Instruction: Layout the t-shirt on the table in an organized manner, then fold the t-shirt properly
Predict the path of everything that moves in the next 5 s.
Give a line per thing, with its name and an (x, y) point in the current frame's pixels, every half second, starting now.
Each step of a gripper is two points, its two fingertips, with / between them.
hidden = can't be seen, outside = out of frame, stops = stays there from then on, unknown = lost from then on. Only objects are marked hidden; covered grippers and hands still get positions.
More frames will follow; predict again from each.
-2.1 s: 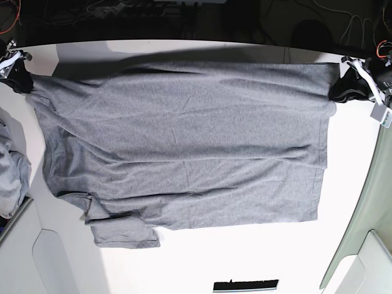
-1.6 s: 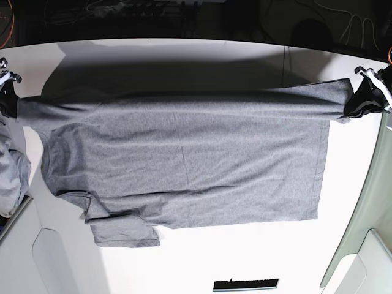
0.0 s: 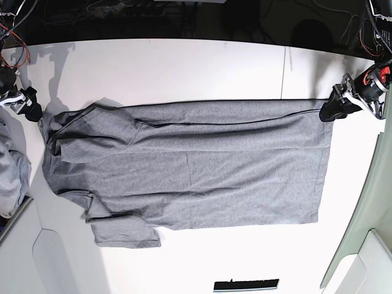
grey t-shirt: (183, 166) (180, 165) (176, 154) (169, 137) (167, 130) (167, 130) (167, 130) (167, 129) (168, 126) (167, 113) (167, 101)
robot's left gripper: (331, 120)/(320, 121) (322, 125)/(310, 127) (324, 110)/(323, 109) (320, 80)/(319, 80) (332, 97)/(322, 92) (336, 158)/(324, 152) (326, 187)/(315, 187) (292, 183)/(280, 183) (274, 182)/(272, 182) (306, 176)/(305, 175) (308, 141)/(308, 140)
robot's right gripper: (36, 123)/(24, 113) (70, 142)/(57, 132) (42, 122)/(41, 122) (40, 78)/(39, 77) (23, 94)/(15, 91) outside (43, 182)/(29, 173) (61, 176)/(48, 167) (59, 184)/(59, 184) (33, 176)/(32, 176) (22, 133)/(21, 133)

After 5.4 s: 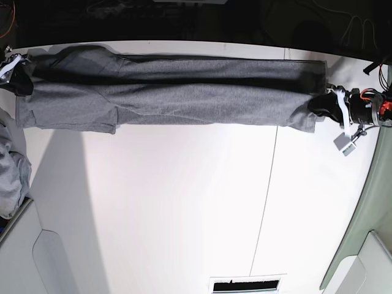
grey t-shirt: (167, 91) (167, 90) (167, 89) (167, 89) (165, 89) (185, 97) (171, 99) (149, 94) (145, 91) (149, 92) (148, 93)
robot's left gripper: (306, 106)/(305, 105) (325, 122)/(315, 114) (317, 109)/(302, 103) (328, 98)/(310, 94) (297, 87)/(282, 82) (323, 116)/(320, 115) (291, 147)/(288, 143) (214, 107)/(209, 100) (174, 112)/(162, 94) (168, 123)/(155, 106) (258, 151)/(243, 139)
robot's right gripper: (28, 96)/(28, 96) (32, 91)/(20, 91) (25, 122)/(25, 122) (61, 108)/(61, 108) (61, 106)/(61, 106) (61, 108)/(61, 108) (60, 109)/(60, 109) (57, 108)/(56, 108) (44, 98)/(29, 97) (63, 88)/(49, 82) (83, 84)/(82, 83)

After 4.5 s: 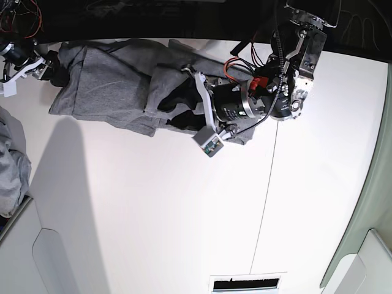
grey t-shirt: (149, 92) (148, 93) (128, 104) (144, 109) (152, 106) (152, 104) (154, 105) (159, 105) (167, 103) stops
robot's left gripper: (168, 123)/(155, 106) (258, 151)/(243, 139) (254, 110)/(240, 100) (222, 94)/(208, 84) (241, 102)/(227, 96) (205, 106)/(204, 105) (166, 76)/(165, 75) (209, 123)/(208, 122) (213, 163)/(212, 162) (205, 116)/(204, 114) (177, 102)/(176, 101)
robot's right gripper: (63, 88)/(49, 82) (83, 84)/(82, 83) (37, 119)/(36, 118) (121, 132)/(120, 132) (192, 115)/(174, 124) (122, 202)/(122, 202) (156, 175)/(156, 175) (141, 143)/(141, 143) (145, 125)/(145, 125) (103, 138)/(103, 138) (123, 125)/(123, 125)

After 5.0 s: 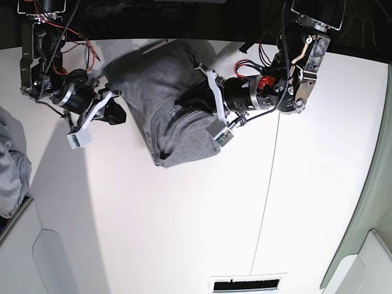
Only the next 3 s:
grey t-shirt: (170, 102) (177, 108) (185, 114) (192, 120) stops
robot's left gripper: (177, 102)/(176, 101) (194, 149)/(193, 148) (205, 165)/(204, 164) (176, 138)/(175, 138) (162, 160)/(161, 159) (209, 123)/(208, 121) (279, 16)/(278, 15)
robot's right gripper: (123, 125)/(123, 125) (175, 110)/(175, 110) (150, 117)/(150, 117) (127, 119)/(127, 119) (127, 118)/(127, 118) (104, 109)/(104, 109) (109, 15)/(109, 15)

